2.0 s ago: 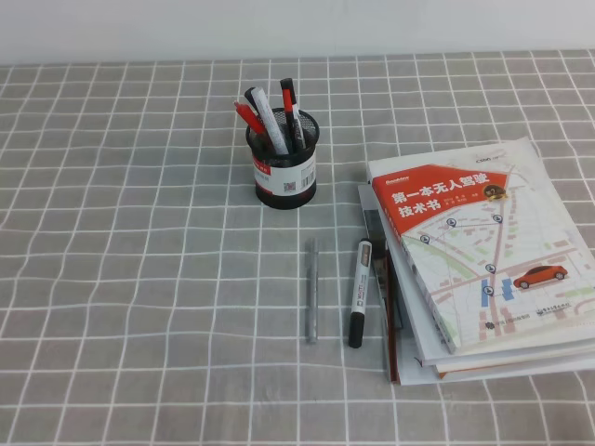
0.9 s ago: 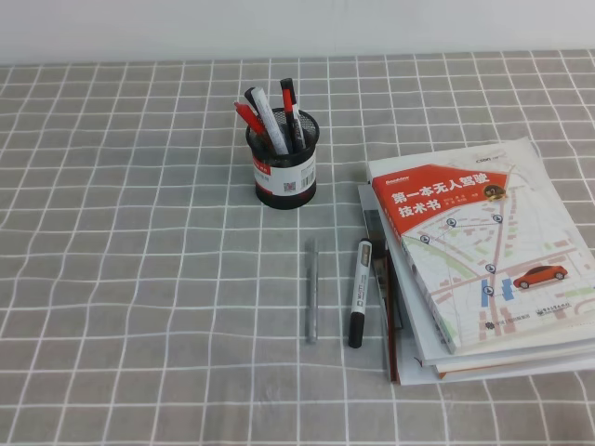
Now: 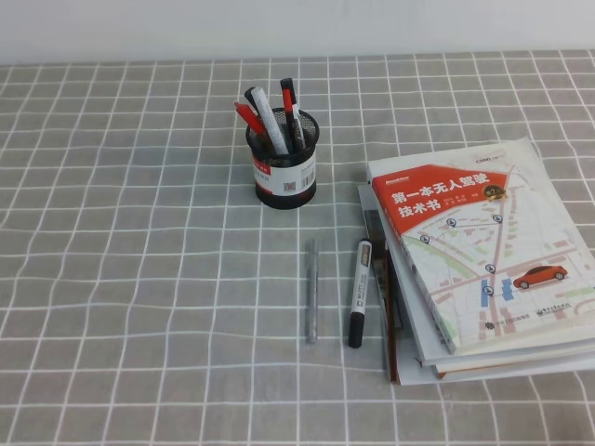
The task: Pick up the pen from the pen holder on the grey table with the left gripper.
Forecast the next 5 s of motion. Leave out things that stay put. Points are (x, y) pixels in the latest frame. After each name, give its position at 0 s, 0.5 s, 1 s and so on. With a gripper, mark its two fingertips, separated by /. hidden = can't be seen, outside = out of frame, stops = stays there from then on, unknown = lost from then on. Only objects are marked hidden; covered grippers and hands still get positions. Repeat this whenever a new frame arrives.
red retractable pen: (269, 144) (269, 144) (269, 144) (269, 144) (269, 144) (269, 144) (267, 109) (266, 75) (259, 50) (239, 87) (258, 210)
black gripper: outside (98, 201)/(93, 184) (179, 116)/(174, 100) (206, 120)/(201, 106) (233, 124)/(227, 111) (259, 128)/(254, 116) (252, 85)/(248, 75) (244, 43)/(242, 33) (232, 7)/(232, 0) (213, 23)/(216, 20) (242, 138)/(250, 122)

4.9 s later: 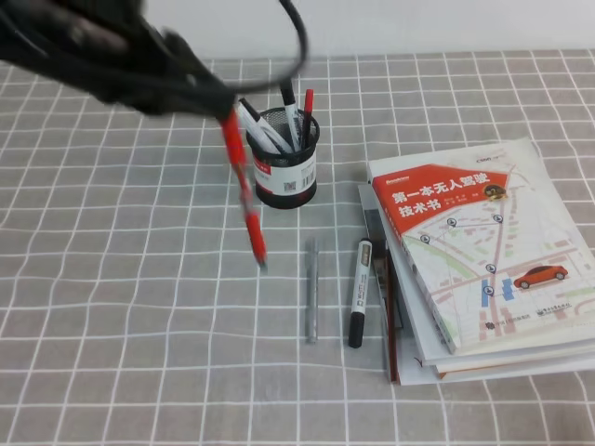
red retractable pen: (244, 188) (314, 297) (343, 267) (336, 292) (333, 288) (337, 296) stops
black gripper: (226, 113)/(233, 98) (306, 235)/(315, 222) (329, 208)/(339, 194) (329, 236)/(339, 224) (327, 228)/(337, 216) (312, 227)/(320, 209) (225, 237)/(230, 194) (149, 281)/(153, 247) (100, 323)/(101, 303) (58, 358)/(52, 339) outside

